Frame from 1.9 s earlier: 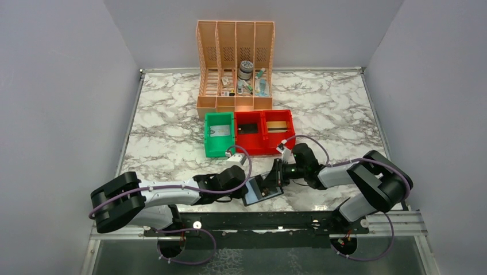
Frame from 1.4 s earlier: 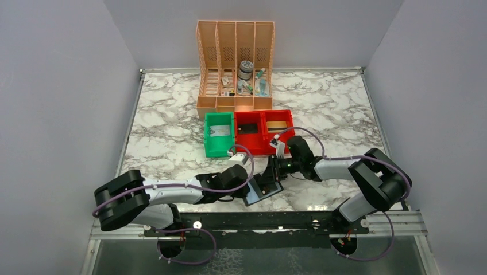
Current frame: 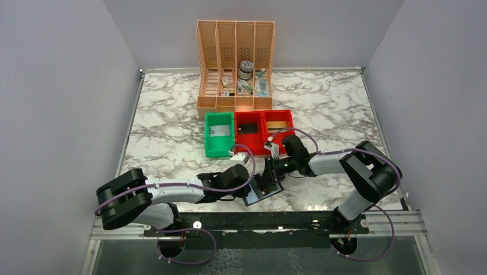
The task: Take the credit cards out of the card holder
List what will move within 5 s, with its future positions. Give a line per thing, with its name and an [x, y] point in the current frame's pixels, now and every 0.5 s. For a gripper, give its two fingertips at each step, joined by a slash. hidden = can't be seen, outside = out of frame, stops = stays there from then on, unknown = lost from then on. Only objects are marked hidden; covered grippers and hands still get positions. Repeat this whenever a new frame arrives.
black credit card: [262, 184] [263, 181] [268, 169] [271, 164] [274, 154] [275, 155] [261, 143] [248, 130] hidden hidden hidden
robot's left gripper: [251, 190]/[251, 190] [251, 190]/[251, 190] [246, 191]/[248, 191] [230, 180]/[249, 184] [213, 174]/[235, 179] [207, 172]/[230, 175] [206, 171]/[229, 174] [204, 168]/[227, 171] stops
robot's right gripper: [258, 186]/[260, 185] [259, 184]/[259, 184] [268, 165]/[268, 165] [270, 163]/[270, 163] [276, 151]/[276, 151] [275, 153]/[275, 153] [262, 139]/[262, 139] [254, 128]/[254, 128] [250, 126]/[250, 126] [247, 124]/[247, 124] [248, 128]/[248, 125]

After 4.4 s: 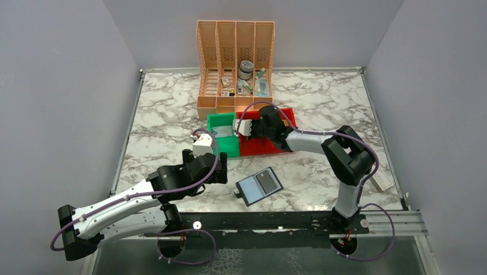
robot's left gripper: [203, 168]/[227, 170] [203, 167]/[227, 169] [203, 168]/[226, 169] [203, 168]/[226, 169] [204, 168]/[227, 170] [226, 170]/[246, 172] [244, 176]/[260, 177] [254, 176]/[265, 176] [255, 181]/[264, 180] stops
robot's right gripper: [248, 124]/[248, 124] [248, 127]/[248, 124] [248, 129]/[248, 124] [249, 132]/[249, 126] [248, 130]/[248, 124] [263, 135]/[267, 133] [266, 165]/[268, 164] [269, 174]/[272, 174] [268, 180]/[270, 179] [269, 180]/[270, 179] [267, 185]/[269, 185]

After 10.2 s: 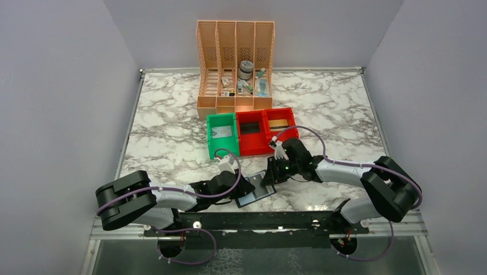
black credit card: [259, 186] [259, 185] [258, 186] [257, 186] [256, 186] [255, 187] [254, 187] [254, 187] [251, 188] [247, 188] [245, 188]

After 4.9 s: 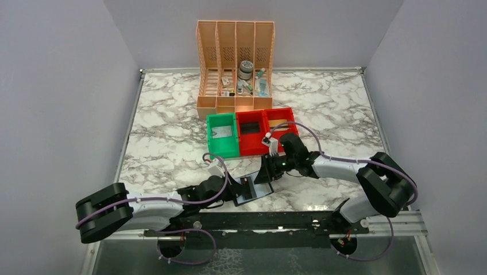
black credit card: [246, 188] [244, 188] [243, 186] [242, 185] [241, 180] [239, 175] [233, 173] [229, 174] [234, 174] [243, 171] [251, 168]
robot's left gripper: [247, 188]/[247, 188] [243, 187]/[243, 187] [242, 187]/[242, 187] [242, 186]/[242, 186] [240, 182]/[240, 182] [239, 175]/[239, 175] [233, 173]/[233, 173] [229, 175]/[229, 175] [234, 174]/[234, 174] [242, 170]/[242, 170] [249, 169]/[249, 169]
robot's right gripper: [255, 182]/[258, 181] [255, 182]/[258, 180] [254, 182]/[256, 181] [257, 182]/[260, 181] [256, 178]/[260, 176] [257, 167]/[269, 162] [256, 179]/[259, 178] [245, 184]/[248, 183] [251, 167]/[257, 164] [264, 164]/[271, 162] [266, 164]/[273, 160]

